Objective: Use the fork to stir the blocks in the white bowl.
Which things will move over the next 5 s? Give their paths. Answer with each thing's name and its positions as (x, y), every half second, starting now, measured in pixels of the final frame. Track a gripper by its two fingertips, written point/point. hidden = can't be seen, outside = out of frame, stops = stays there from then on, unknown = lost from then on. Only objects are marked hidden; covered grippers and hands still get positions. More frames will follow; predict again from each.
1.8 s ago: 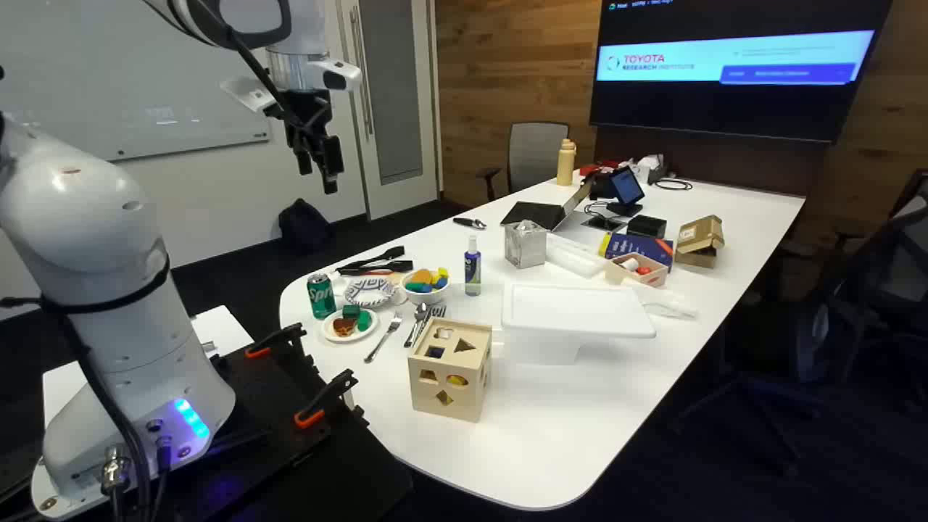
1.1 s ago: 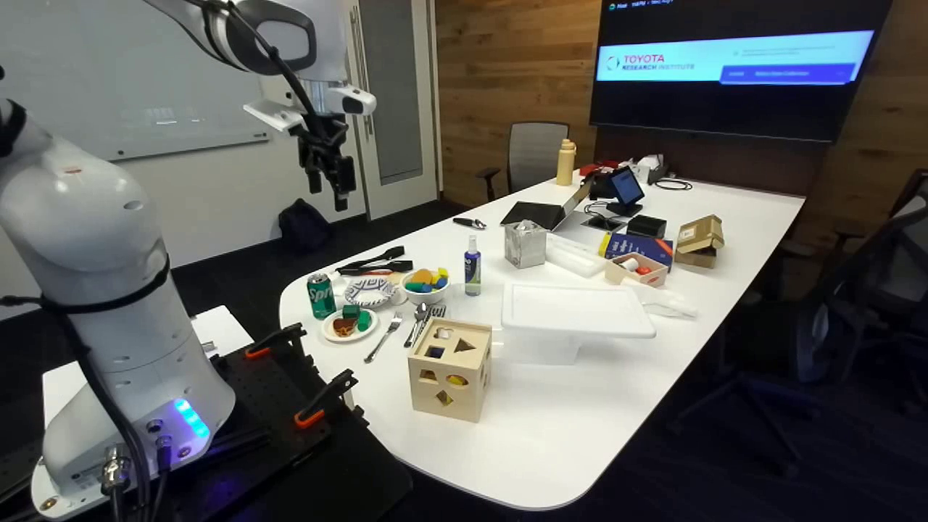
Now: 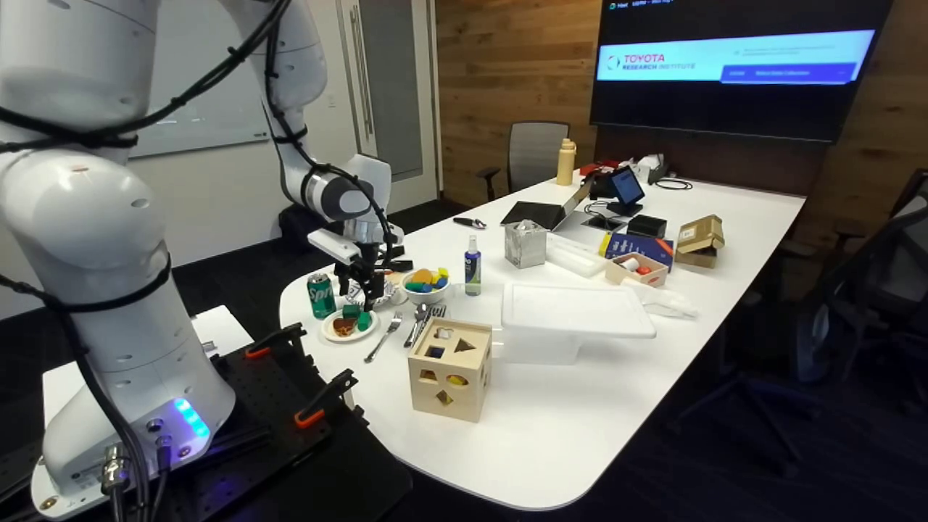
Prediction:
silver fork: (383, 338) (383, 338) (383, 338) (383, 338) (383, 338) (383, 339) (383, 336) (383, 309) (384, 282) (387, 264) (400, 274)
gripper: (368, 310)/(345, 295) (381, 334)/(357, 320) (387, 350)/(362, 337) (393, 351)/(369, 339) (394, 350)/(377, 342) (385, 346)/(380, 344) (387, 342)/(381, 340) (377, 304)/(371, 302) (385, 272)/(379, 271) (387, 271)/(381, 270) (403, 279)/(396, 280)

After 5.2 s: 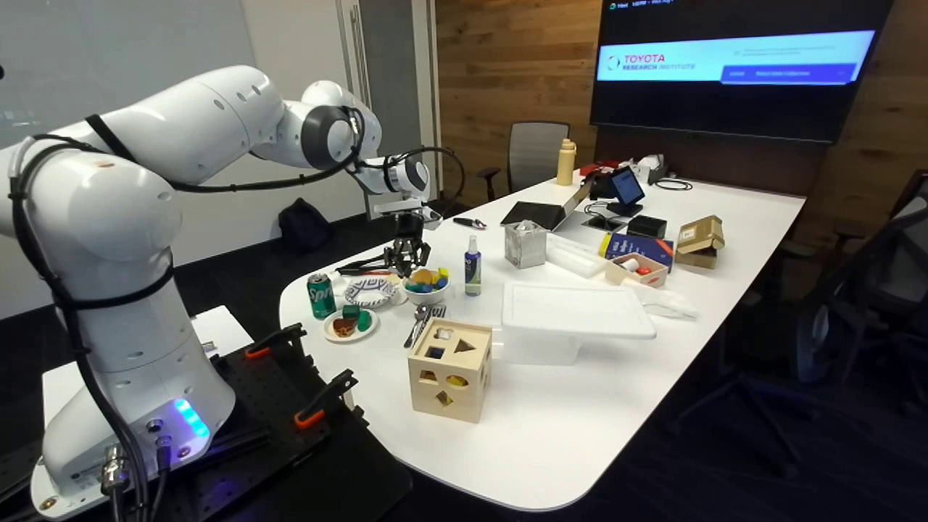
silver fork: (405, 276) (406, 281) (408, 278) (412, 275) (420, 267) (428, 273) (428, 278) (422, 279) (416, 281) stops
gripper: (406, 280)/(400, 280) (410, 286)/(404, 287) (412, 284)/(405, 285) (416, 283)/(409, 283) (425, 268)/(419, 269) (430, 277)/(424, 278) (429, 286)/(423, 287) (427, 290)/(421, 292) (419, 292)/(413, 293) (413, 292)/(407, 292) (418, 283)/(412, 282)

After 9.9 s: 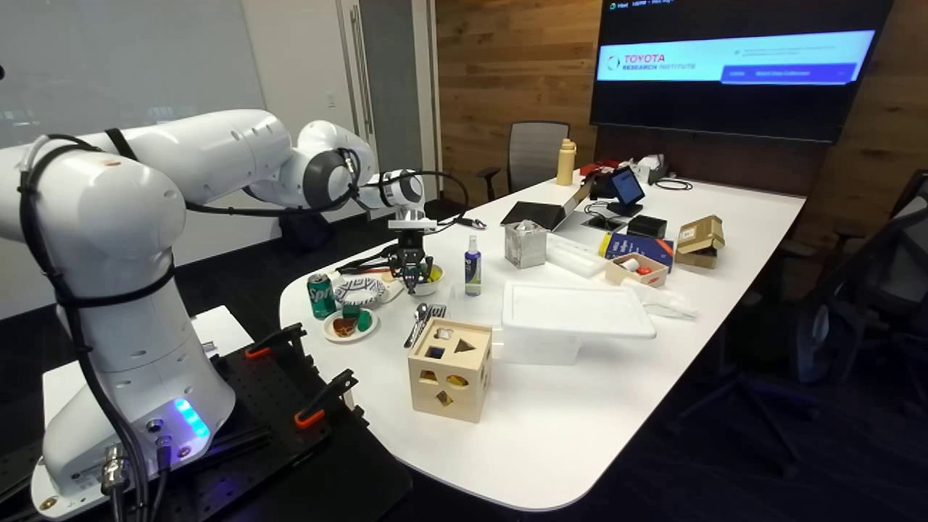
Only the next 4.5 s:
silver fork: (412, 283) (413, 276) (403, 281) (405, 287) (411, 292) (411, 298) (409, 303) (406, 309) stops
gripper: (414, 290)/(408, 290) (418, 278)/(412, 278) (410, 282)/(404, 281) (408, 287)/(403, 285) (413, 298)/(409, 297) (416, 303)/(412, 301) (415, 307)/(410, 305) (404, 316)/(399, 314) (388, 328)/(383, 326) (391, 322)/(372, 317)

